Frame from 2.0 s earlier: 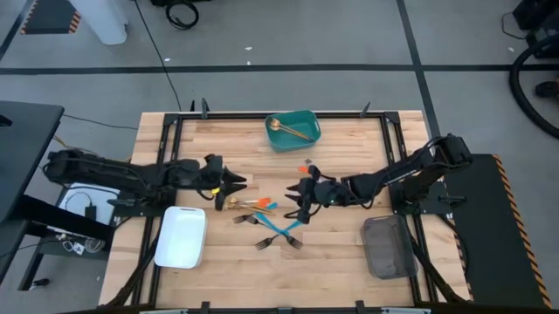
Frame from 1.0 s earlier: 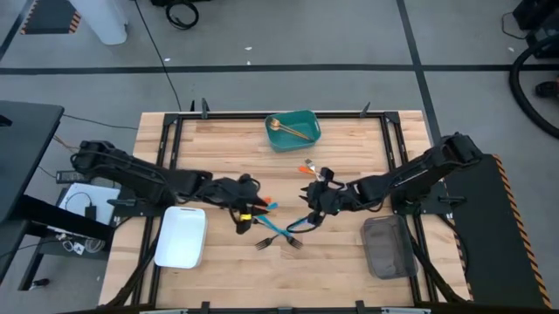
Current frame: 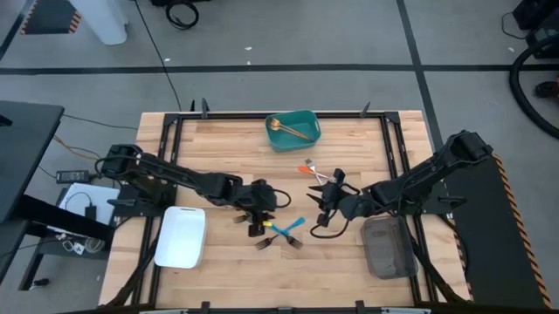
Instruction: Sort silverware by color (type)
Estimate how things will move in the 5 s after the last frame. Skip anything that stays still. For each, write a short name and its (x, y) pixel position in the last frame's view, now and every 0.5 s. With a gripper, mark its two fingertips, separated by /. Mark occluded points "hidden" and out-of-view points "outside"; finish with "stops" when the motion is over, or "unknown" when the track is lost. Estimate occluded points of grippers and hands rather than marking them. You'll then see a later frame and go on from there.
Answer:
black fork with teal handle: (280, 234) (280, 234) (280, 234) (280, 234) (272, 226) (268, 219) (270, 214) stops
black fork with teal handle: (279, 231) (279, 231) (279, 231) (279, 231) (271, 225) (264, 221) stops
robot's left gripper: (274, 211)/(273, 217) (254, 204)/(254, 210) (246, 202)/(247, 207) (247, 206)/(246, 212) (246, 209)/(245, 214) (244, 208)/(243, 214) (251, 209)/(250, 215) (259, 210)/(259, 216) (266, 215)/(267, 221) (271, 210)/(273, 215) (269, 213)/(273, 219)

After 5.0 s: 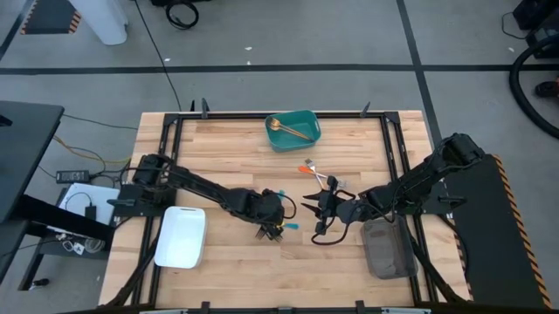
black fork with teal handle: (271, 214) (270, 214) (273, 210) (280, 204) (286, 201) (291, 203) (295, 204) (295, 207) (293, 211) (273, 203) (248, 209)
robot's left gripper: (269, 213)/(273, 219) (268, 213)/(272, 218) (270, 209)/(271, 210) (278, 204)/(278, 204) (289, 206)/(289, 207) (303, 208)/(303, 210) (301, 205)/(301, 207) (297, 202)/(297, 204) (294, 209)/(294, 211) (271, 207)/(272, 208) (243, 211)/(244, 213)
robot's right gripper: (301, 203)/(303, 197) (301, 203)/(303, 197) (302, 203)/(303, 197) (302, 204)/(304, 198) (305, 205)/(306, 199) (315, 200)/(318, 193) (317, 202)/(319, 195) (316, 203)/(319, 196) (316, 203)/(319, 197) (310, 214)/(312, 207) (293, 215)/(294, 208)

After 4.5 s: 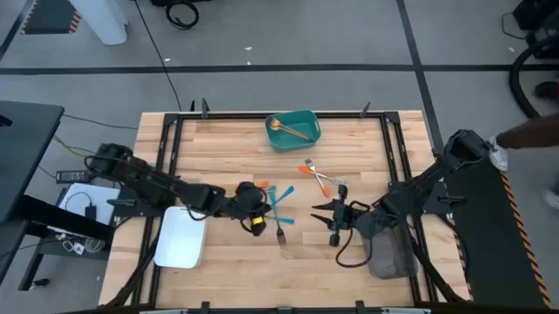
black fork with teal handle: (273, 203) (248, 209) (222, 215) (204, 221) (192, 228) (184, 233) (182, 230) (183, 230) (183, 230) (184, 236) (185, 240)
robot's left gripper: (271, 207)/(272, 208) (243, 211)/(244, 213) (214, 220)/(216, 221) (199, 227)/(200, 228) (189, 235)/(190, 237) (179, 237)/(180, 238) (177, 233)/(178, 234) (177, 237)/(178, 238) (179, 237)/(181, 238) (178, 233)/(183, 237) (179, 230)/(185, 235)
robot's right gripper: (310, 214)/(312, 207) (293, 215)/(294, 208) (284, 215)/(285, 208) (280, 207)/(281, 201) stops

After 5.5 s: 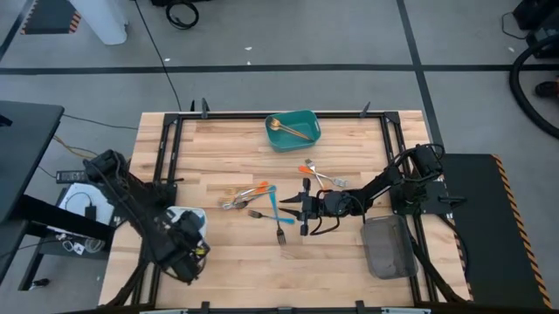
robot's left gripper: (190, 226)/(195, 231) (205, 220)/(209, 226) (228, 218)/(230, 226) (246, 212)/(247, 219) (266, 215)/(266, 222) (272, 221)/(271, 228) (280, 219)/(278, 226) (282, 219)/(277, 225) (280, 221)/(275, 226) (276, 224)/(275, 225) (274, 224)/(274, 224)
robot's right gripper: (279, 209)/(279, 202) (279, 209)/(280, 203) (282, 217)/(283, 211) (287, 226)/(287, 220) (291, 234)/(291, 228) (294, 238)/(294, 232) (297, 240)/(297, 234) (300, 244)/(300, 238) stops

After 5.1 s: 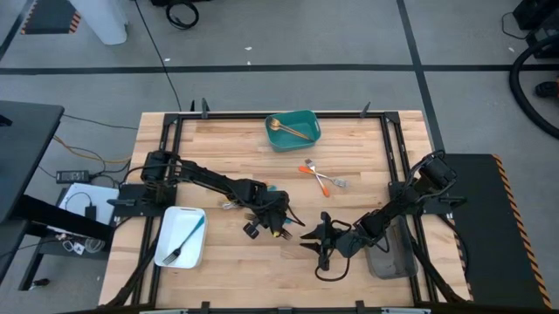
black fork with teal handle: (273, 219) (270, 215) (253, 221) (236, 224) (225, 227) (216, 227) (203, 228) (191, 230) (185, 232) stops
robot's left gripper: (274, 223)/(273, 223) (272, 221)/(271, 221) (260, 225)/(260, 225) (244, 227)/(244, 228) (236, 227)/(236, 227) (221, 225)/(222, 226) (208, 222)/(209, 223) (197, 225)/(198, 225) (192, 227)/(193, 227) stops
robot's right gripper: (300, 244)/(301, 238) (300, 242)/(301, 236) (298, 232)/(299, 226) (294, 223)/(295, 216) (287, 217)/(287, 210) (283, 214)/(283, 207) stops

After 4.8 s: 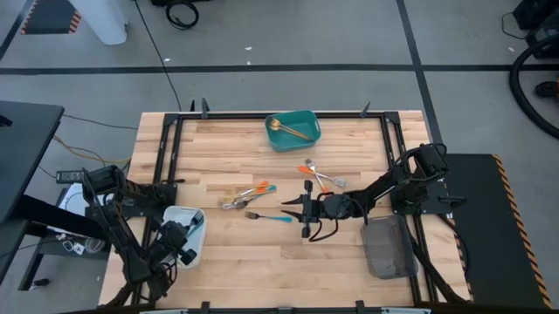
robot's left gripper: (188, 227)/(188, 228) (187, 225)/(192, 229) (191, 217)/(196, 225) (213, 220)/(216, 228) (234, 218)/(236, 227) (252, 211)/(253, 220) (258, 204)/(259, 212) (269, 197)/(269, 205) (257, 191)/(258, 199) (252, 184)/(253, 191) (247, 182)/(249, 189)
robot's right gripper: (281, 210)/(282, 204) (282, 211)/(282, 204) (282, 211)/(282, 204) (283, 212)/(283, 206) (286, 221)/(286, 215) (290, 228)/(291, 222) (294, 233)/(294, 227) (296, 228)/(297, 222) (293, 221)/(294, 216) stops

